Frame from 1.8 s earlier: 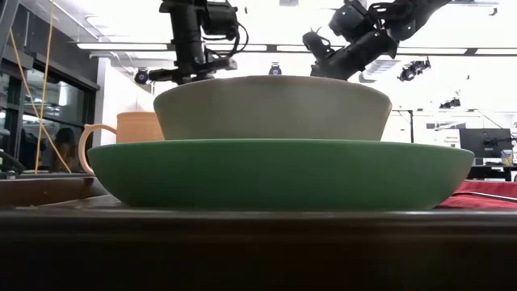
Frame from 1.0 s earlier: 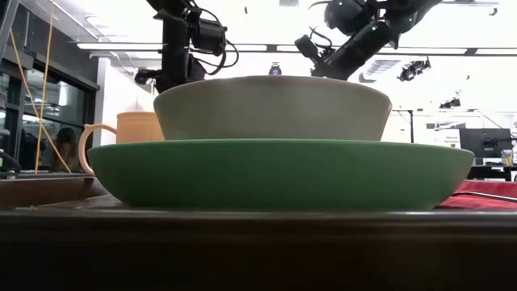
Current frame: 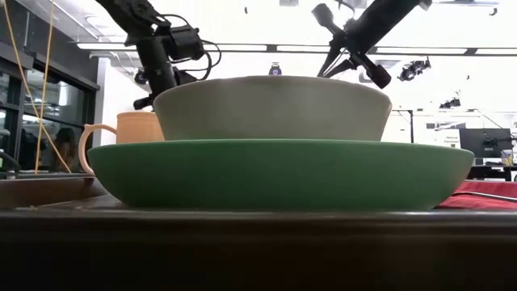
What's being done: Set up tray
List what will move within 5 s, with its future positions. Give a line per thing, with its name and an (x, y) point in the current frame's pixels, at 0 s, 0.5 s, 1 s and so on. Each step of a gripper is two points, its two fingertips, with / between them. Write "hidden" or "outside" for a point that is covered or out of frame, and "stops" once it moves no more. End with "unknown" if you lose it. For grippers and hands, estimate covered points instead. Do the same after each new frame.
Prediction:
metal spoon with teal handle: (318, 80) (317, 70) (335, 77) (364, 75) (384, 76) (399, 68) (408, 57) (400, 60) (385, 62) (383, 59) (373, 56)
robot's left gripper: (179, 133)/(183, 133) (168, 132)/(172, 131) (163, 138)/(166, 137) (163, 138)/(167, 137) (163, 138)/(167, 137) (163, 139)/(167, 137) (164, 138)/(168, 137) (164, 138)/(169, 136) (164, 138)/(169, 136) (167, 137)/(171, 135) (202, 110)/(205, 106)
robot's right gripper: (315, 81)/(315, 81) (314, 68)/(314, 68) (331, 75)/(331, 75) (362, 72)/(362, 72) (377, 77)/(377, 77) (394, 67)/(394, 67) (405, 55)/(405, 55) (401, 58)/(401, 58) (382, 61)/(382, 61) (384, 55)/(384, 55) (377, 54)/(377, 54)

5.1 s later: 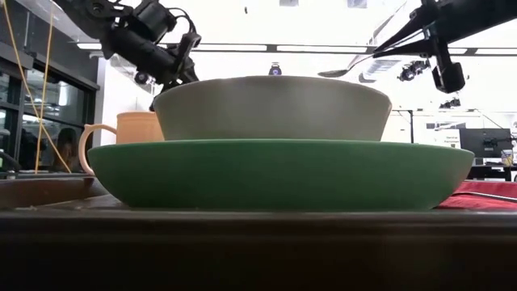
metal spoon with teal handle: (371, 56) (357, 57) (336, 52) (315, 48) (297, 41) (290, 22) (282, 9) (275, 7) (267, 4) stops
robot's left gripper: (208, 103)/(211, 98) (221, 85)/(223, 80) (232, 59)/(233, 53) (245, 45)/(246, 38) (256, 42)/(257, 35) (263, 22)/(263, 15) (265, 10)/(265, 3) stops
robot's right gripper: (372, 53)/(372, 53) (356, 54)/(356, 54) (339, 63)/(339, 63) (317, 53)/(317, 53) (300, 39)/(300, 39) (294, 23)/(294, 23) (288, 6)/(288, 6) (285, 4)/(285, 4) (268, 1)/(268, 1) stops

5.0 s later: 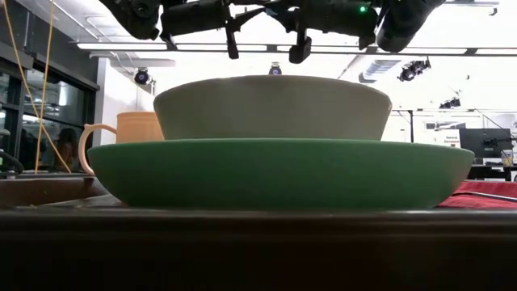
metal spoon with teal handle: (267, 6) (267, 6) (266, 7) (264, 8) (263, 11) (263, 15) (263, 18) (263, 20) stops
robot's left gripper: (268, 9)/(267, 2) (268, 8)/(268, 7) (268, 6)/(268, 6) (268, 7)/(268, 7) (265, 10)/(265, 10) (266, 13)/(266, 13) (266, 17)/(266, 17) (266, 21)/(266, 21) stops
robot's right gripper: (265, 2)/(265, 2) (264, 3)/(264, 4) (263, 2)/(263, 2) (259, 5)/(259, 11) (259, 2)/(257, 13) (258, 15)/(257, 26) (258, 17)/(256, 29) (265, 20)/(264, 31) (266, 24)/(265, 35) (265, 24)/(265, 31) (264, 27)/(264, 27)

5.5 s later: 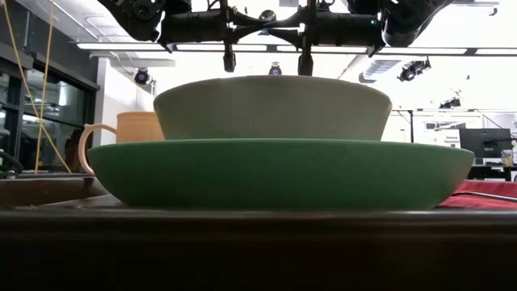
metal spoon with teal handle: (266, 23) (266, 22) (266, 22) (265, 24) (268, 27) (270, 32) (271, 32) (275, 25) (302, 14) (337, 8) (377, 4)
robot's left gripper: (269, 22)/(269, 22) (269, 23)/(269, 20) (269, 24)/(269, 21) (269, 26)/(269, 22) (269, 32)/(269, 13) (266, 38)/(264, 13) (265, 40)/(264, 15) (264, 46)/(264, 22) (255, 56)/(255, 33) stops
robot's right gripper: (264, 27)/(264, 27) (264, 28)/(264, 28) (264, 28)/(264, 28) (264, 29)/(264, 29) (264, 31)/(264, 31) (265, 31)/(265, 31) (265, 32)/(265, 32) (269, 23)/(269, 23) (287, 19)/(287, 19) outside outside

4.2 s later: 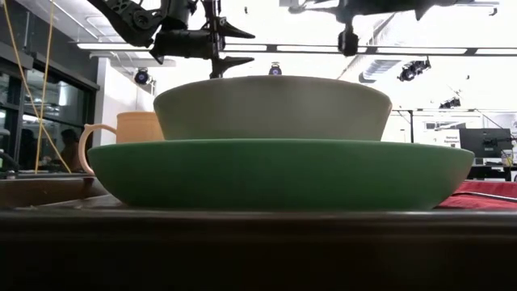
metal spoon with teal handle: (313, 10) (353, 6) (393, 2) (409, 16) (416, 38) (422, 62) (427, 86) (437, 155) (443, 194) stops
robot's right gripper: (301, 6)/(301, 6) outside outside (400, 11)/(400, 11) (410, 30)/(410, 30) (415, 60)/(415, 60) (417, 82)/(417, 82) (426, 113)/(426, 113) (413, 124)/(413, 124) (437, 139)/(437, 139) (475, 131)/(475, 131)

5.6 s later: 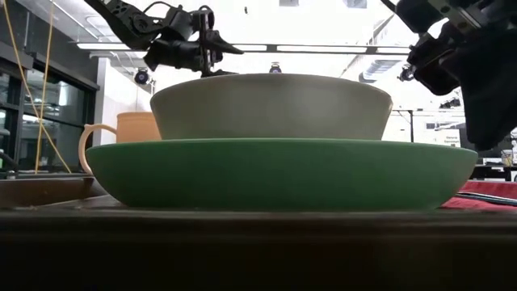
robot's left gripper: (243, 75)/(244, 52) (232, 91)/(232, 71) (213, 75)/(212, 55) (201, 56)/(199, 33) (192, 65)/(188, 39) (187, 81)/(185, 57) stops
robot's right gripper: (481, 140)/(481, 140) (480, 141)/(480, 141) (477, 140)/(477, 140) (466, 135)/(474, 139) (464, 145)/(480, 152) (440, 146)/(455, 153) (454, 177)/(471, 184) (438, 181)/(454, 186) (437, 182)/(452, 187) (438, 198)/(454, 203) (430, 180)/(444, 183)

